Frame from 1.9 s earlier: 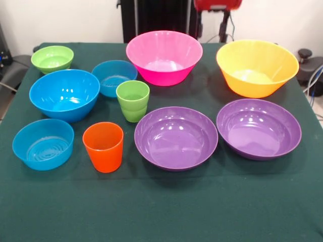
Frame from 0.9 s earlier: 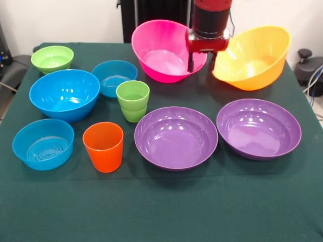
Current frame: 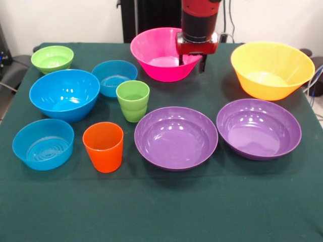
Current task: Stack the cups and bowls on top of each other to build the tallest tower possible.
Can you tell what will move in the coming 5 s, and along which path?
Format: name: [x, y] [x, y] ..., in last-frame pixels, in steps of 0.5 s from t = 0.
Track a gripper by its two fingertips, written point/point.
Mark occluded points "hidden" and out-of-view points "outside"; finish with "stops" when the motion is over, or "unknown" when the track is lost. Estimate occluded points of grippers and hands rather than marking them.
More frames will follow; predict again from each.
large pink bowl: [168, 54] [168, 54] [168, 54] [171, 53] [158, 58] [160, 61] stops
small translucent blue bowl: [115, 79] [115, 79] [115, 79] [115, 79] [106, 79] stops
gripper: [200, 72]/[185, 72] [203, 61]/[188, 62] [203, 57]/[187, 57] [193, 72]/[177, 72] [181, 81]/[164, 81] [177, 63]/[161, 63] [178, 43]/[160, 43] [180, 38]/[161, 37] [171, 63]/[152, 62] [163, 84]/[144, 84] [152, 96]/[133, 95]

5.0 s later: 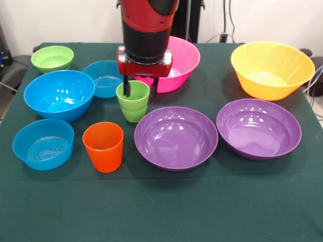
green ribbed cup: [133, 101] [131, 101] [130, 101] [132, 93] [132, 89] [139, 92] [152, 100] [149, 100] [151, 104] stops
gripper: [152, 96]/[133, 95] [144, 101]/[126, 101] [144, 105]/[125, 104] [149, 102]/[131, 101] [159, 91]/[142, 90] [163, 78]/[146, 78] [161, 75]/[144, 75] [157, 89]/[141, 88] [146, 95]/[130, 94] [157, 96]/[142, 96] [162, 95]/[147, 95]

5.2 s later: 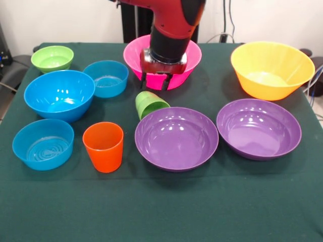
green ribbed cup: [152, 106] [152, 106] [152, 106] [152, 107] [151, 108] [150, 110] [148, 115] stops
shallow purple bowl: [177, 139] [177, 139] [177, 139] [177, 139] [177, 139] [178, 142] [180, 145] stops
gripper: [163, 91]/[147, 90] [162, 77]/[145, 76] [157, 75]/[140, 74] [155, 88]/[137, 87] [154, 98]/[136, 96] [154, 100]/[136, 99] [149, 107]/[131, 105] [154, 102]/[136, 100] [162, 98]/[144, 96] [164, 102]/[146, 100] [167, 107]/[148, 105]

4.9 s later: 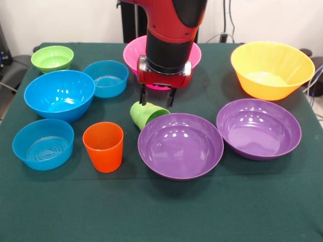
green ribbed cup: [149, 116] [149, 116] [149, 116] [149, 116] [146, 110] [141, 105] [143, 106] [143, 106] [141, 104] [140, 102] [138, 102]
shallow purple bowl: [181, 147] [181, 147] [181, 147] [181, 147] [168, 134] [162, 117] [168, 120] [171, 123] [169, 127] [165, 124] [165, 113]
gripper: [167, 106]/[148, 104] [165, 110]/[146, 108] [161, 118]/[141, 115] [156, 124]/[137, 121] [153, 124]/[135, 121] [149, 123]/[132, 121] [145, 122]/[128, 119] [145, 121]/[128, 118] [150, 119]/[133, 116] [154, 121]/[137, 118] [153, 126]/[136, 123]

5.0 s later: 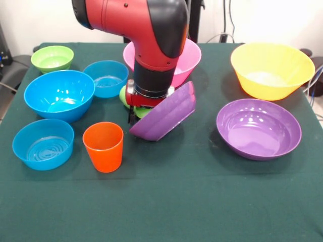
shallow purple bowl: [165, 113] [166, 115] [168, 119] [174, 123] [185, 127] [187, 129] [191, 136] [194, 137] [195, 138] [193, 133] [192, 132]
shallow purple bowl: [259, 129] [259, 129] [259, 129] [259, 129] [259, 129] [259, 129] [264, 129] [268, 129] stops
gripper: [153, 126]/[136, 124] [153, 129]/[136, 126] [157, 132]/[140, 130] [165, 134]/[147, 133] [175, 139]/[158, 138] [177, 139]/[159, 138] [183, 131]/[165, 131] [184, 124]/[167, 123] [179, 127]/[161, 127] [161, 139]/[158, 139] [161, 139]/[158, 139]

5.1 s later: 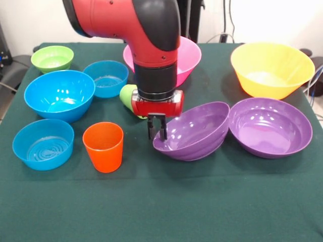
shallow purple bowl: [192, 132] [199, 139] [217, 151] [249, 148] [265, 155] [248, 164] [228, 170] [222, 168] [253, 133] [254, 64] [241, 18]
shallow purple bowl: [270, 128] [270, 128] [280, 126] [296, 120] stops
gripper: [161, 139]/[158, 139] [162, 142]/[161, 142] [176, 142]/[176, 142] [209, 135]/[209, 135] [224, 146]/[224, 146] [208, 154]/[208, 154] [185, 156]/[185, 156] [164, 148]/[164, 148] [195, 111]/[195, 111] [177, 40]/[177, 40] outside

